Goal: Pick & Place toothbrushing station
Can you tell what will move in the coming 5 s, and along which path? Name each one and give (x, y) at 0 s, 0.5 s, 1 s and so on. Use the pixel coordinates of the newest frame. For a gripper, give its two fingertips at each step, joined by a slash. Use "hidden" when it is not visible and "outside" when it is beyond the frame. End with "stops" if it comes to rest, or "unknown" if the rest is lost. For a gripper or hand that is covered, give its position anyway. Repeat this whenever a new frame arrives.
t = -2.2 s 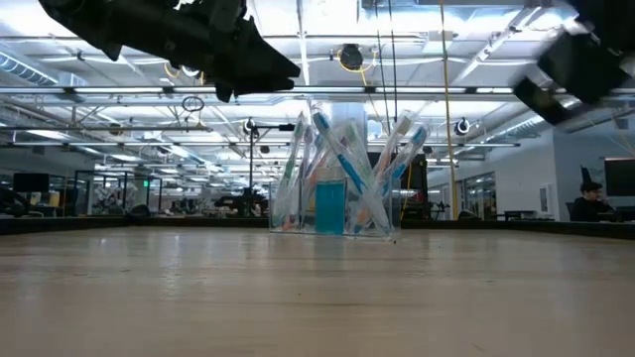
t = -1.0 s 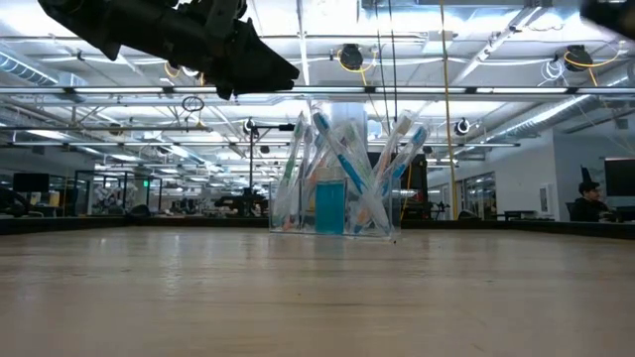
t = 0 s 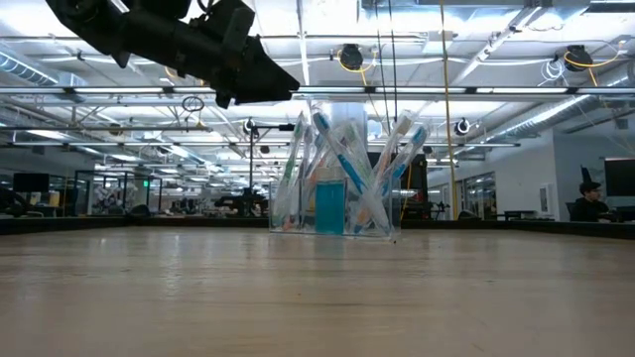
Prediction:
wrapped gray toothbrush: hidden hidden (598, 124) (453, 144) (340, 104) (315, 84) (306, 81) (299, 80) (291, 79) (297, 88) (303, 87)
robot's left gripper: (292, 95)/(299, 85) (290, 100)/(298, 90) (298, 84)/(304, 70) (303, 74)/(305, 50) (296, 83)/(297, 53) (308, 100)/(311, 68) (318, 83)/(320, 50) (323, 80)/(325, 48) (323, 72)/(324, 57) (323, 71)/(324, 63) (324, 76)/(325, 69)
robot's right gripper: outside outside outside (464, 155)/(462, 154) (354, 76)/(353, 75) (334, 69)/(333, 67) (330, 72)/(329, 71) (319, 56)/(319, 54) (320, 57)/(319, 55) (321, 60)/(318, 52) (352, 56)/(349, 45)

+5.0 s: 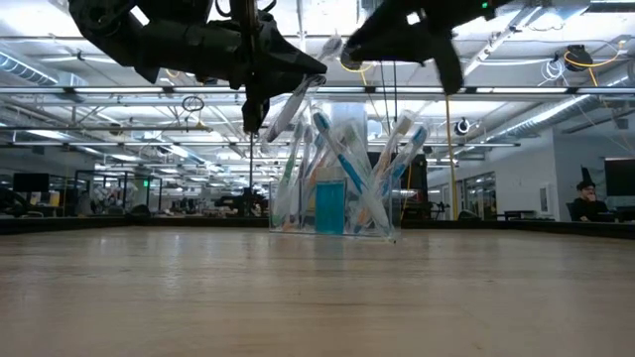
wrapped gray toothbrush: (303, 87) (310, 85) (321, 76) (332, 67) (339, 63) (338, 64) (337, 65) (354, 69) (387, 92) (393, 136) (391, 158)
robot's left gripper: (324, 76)/(325, 69) (327, 71)/(327, 65) (334, 39)/(334, 34) (354, 49)/(355, 44) (358, 32)/(359, 27) (357, 40)/(358, 35) (356, 43)/(358, 39) (352, 58)/(355, 50) (348, 66)/(357, 49) (347, 69)/(356, 53) (344, 78)/(353, 63)
robot's right gripper: (352, 56)/(349, 45) (405, 44)/(401, 44) (420, 24)/(413, 36) (390, 22)/(381, 47) (354, 21)/(352, 50) (334, 10)/(335, 37) (333, 24)/(333, 27) (344, 28)/(344, 29) (388, 62)/(388, 62) (376, 121)/(376, 121) (375, 145)/(377, 147)

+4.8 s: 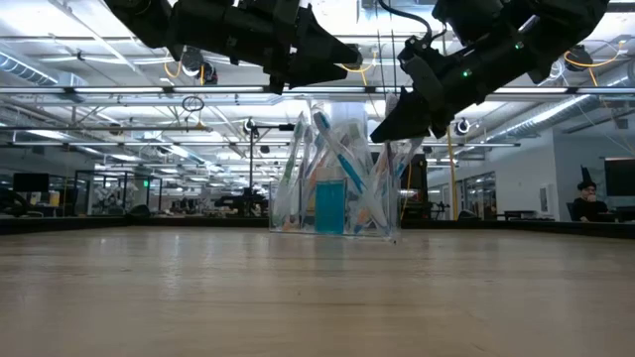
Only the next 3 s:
wrapped gray toothbrush: (390, 158) (391, 159) (386, 158) (377, 156) stops
robot's left gripper: (346, 72)/(355, 56) (326, 71)/(333, 55) (255, 26)/(255, 25) outside (175, 16)/(175, 15) (156, 26)/(154, 24) (152, 48)/(150, 46)
robot's right gripper: (372, 140)/(373, 141) (380, 135)/(384, 139) (433, 48)/(433, 55) (469, 12)/(469, 13) (507, 20)/(507, 20) (514, 40)/(514, 40) (513, 51)/(513, 51)

